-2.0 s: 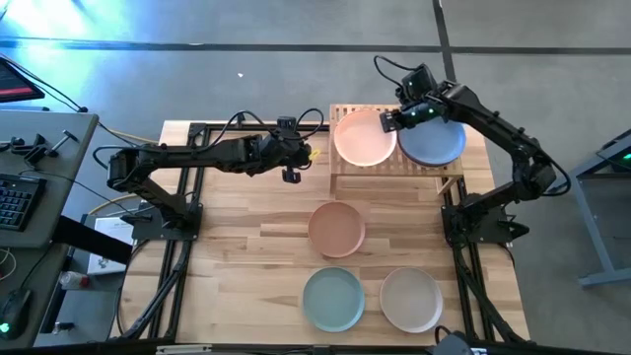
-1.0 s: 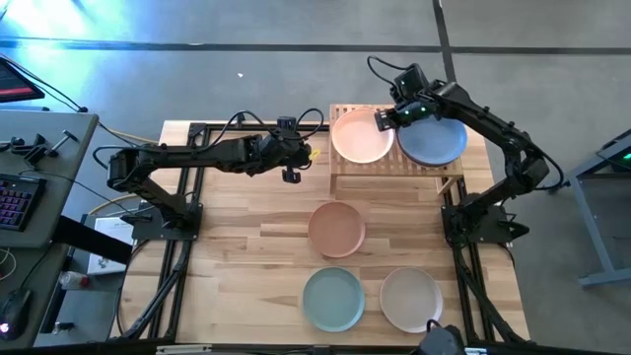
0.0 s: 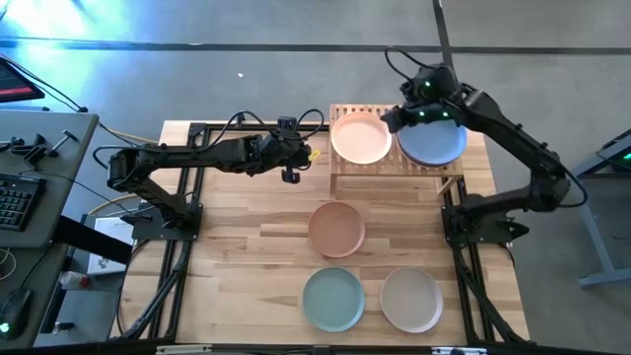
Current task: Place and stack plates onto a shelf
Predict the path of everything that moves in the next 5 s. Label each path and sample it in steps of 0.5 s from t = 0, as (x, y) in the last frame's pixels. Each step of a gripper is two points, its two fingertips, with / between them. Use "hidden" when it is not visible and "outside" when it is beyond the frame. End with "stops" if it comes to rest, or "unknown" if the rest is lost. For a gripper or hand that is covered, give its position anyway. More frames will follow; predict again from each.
beige plate: (411, 300) (411, 300) (411, 300) (411, 300) (411, 300) (411, 300) (411, 300) (412, 298) (413, 294) (410, 284) (400, 267)
robot's left gripper: (307, 139)/(307, 147) (307, 139)/(307, 147) (307, 139)/(308, 147) (313, 147)/(313, 155) (310, 148)/(312, 156) (307, 154)/(308, 163) stops
robot's right gripper: (380, 118)/(384, 116) (371, 159)/(374, 156) (368, 222)/(373, 220) (370, 271)/(376, 268) (379, 295)/(386, 293) (379, 300)/(386, 298) (377, 302)/(384, 300) (381, 303)/(383, 302) (383, 305)/(383, 305) (389, 297)/(389, 297) (386, 282)/(386, 282)

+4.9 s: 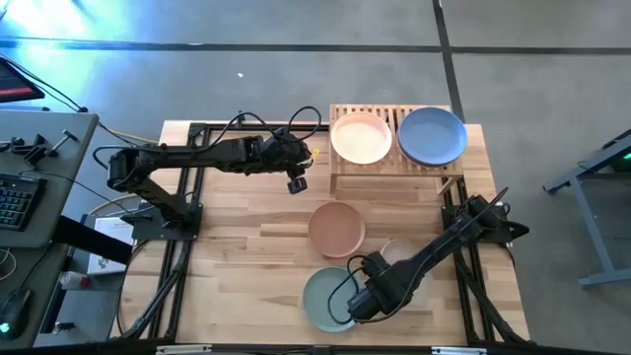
beige plate: (403, 272) (388, 248) (373, 226) (355, 213) (339, 200) (330, 188) (323, 179) (320, 173) (320, 172) (317, 177) (314, 180)
robot's left gripper: (307, 156)/(309, 163) (311, 152)/(314, 160) (303, 138)/(306, 146) (296, 149)/(299, 155) (294, 155)/(299, 160) (290, 163)/(295, 166) (290, 164)/(296, 167) (290, 161)/(295, 165) stops
robot's right gripper: (387, 285)/(387, 285) (373, 266)/(373, 266) (367, 246)/(367, 246) (362, 225)/(362, 225) (356, 222)/(356, 222) (348, 211)/(348, 211) (345, 199)/(345, 199) (342, 193)/(342, 193) (343, 194)/(343, 194) (342, 194)/(342, 194) (351, 194)/(350, 188)

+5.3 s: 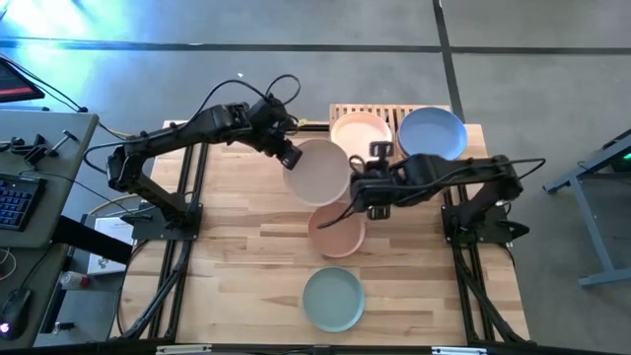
beige plate: (317, 173) (324, 142) (320, 131) (320, 132) (322, 130) (319, 134) (317, 136) (318, 137) (321, 139) (324, 142) (333, 137)
robot's left gripper: (295, 153)/(295, 153) (302, 122)/(302, 122) (298, 112)/(298, 112) (298, 111)/(298, 111) (300, 108)/(300, 108) (296, 114)/(296, 114) (295, 115)/(295, 115) (296, 116)/(296, 116) (300, 118)/(300, 118) (300, 118)/(302, 120) (304, 121)/(308, 126)
robot's right gripper: (365, 178)/(365, 171) (375, 135)/(381, 130) (360, 109)/(366, 106) (353, 114)/(359, 111) (353, 113)/(359, 110) (354, 109)/(359, 107) (346, 114)/(350, 112) (344, 122)/(348, 120) (345, 128)/(349, 126) (347, 128)/(347, 128) (356, 126)/(356, 126)

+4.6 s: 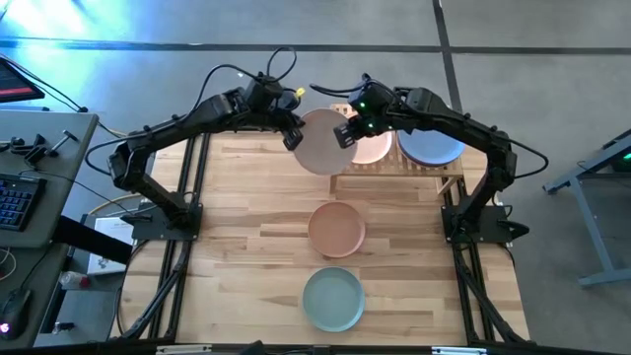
beige plate: (324, 142) (336, 136) (350, 124) (360, 119) (363, 125) (363, 130) (362, 134) stops
robot's left gripper: (301, 120)/(303, 123) (304, 118)/(307, 123) (301, 115)/(305, 121) (302, 112)/(306, 117) (299, 108)/(303, 112) (298, 107)/(303, 111) (298, 107)/(303, 111) (298, 107)/(303, 112) (297, 143)/(301, 146) (294, 171)/(298, 175) (298, 186)/(301, 190)
robot's right gripper: (348, 128)/(348, 128) (358, 123)/(358, 123) (370, 107)/(370, 107) (378, 98)/(378, 98) (380, 108)/(380, 108) (377, 111)/(377, 111) (378, 112)/(379, 111) (377, 101)/(381, 98) (370, 121)/(373, 117) (356, 147)/(360, 143) (351, 165)/(355, 161)

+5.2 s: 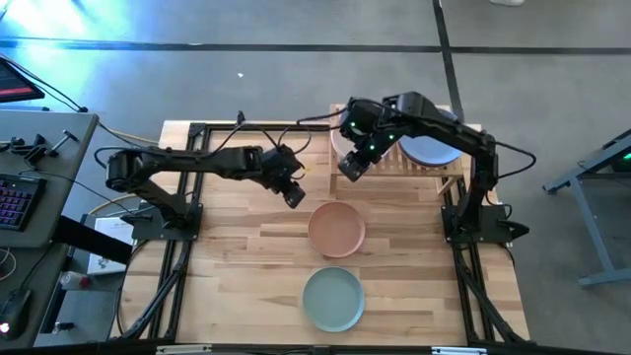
terracotta plate: (336, 230) (336, 230) (336, 230) (336, 230) (336, 230) (335, 229) (334, 228) (325, 236) (318, 231) (314, 212) (310, 188)
robot's left gripper: (298, 190)/(302, 194) (305, 201)/(308, 204) (309, 208)/(313, 212) (312, 212)/(315, 216) (313, 212)/(316, 216) (312, 211)/(315, 215) (312, 212)/(314, 215) (312, 215)/(312, 216) (308, 209)/(308, 209) (299, 186)/(299, 186) (289, 151)/(289, 151)
robot's right gripper: (350, 169)/(354, 165) (347, 174)/(352, 169) (347, 174)/(352, 169) (347, 174)/(352, 169) (347, 173)/(352, 169) (347, 173)/(352, 169) (347, 173)/(352, 169) (347, 173)/(352, 169) (347, 172)/(352, 167) (345, 164)/(350, 159) (340, 160)/(345, 155)

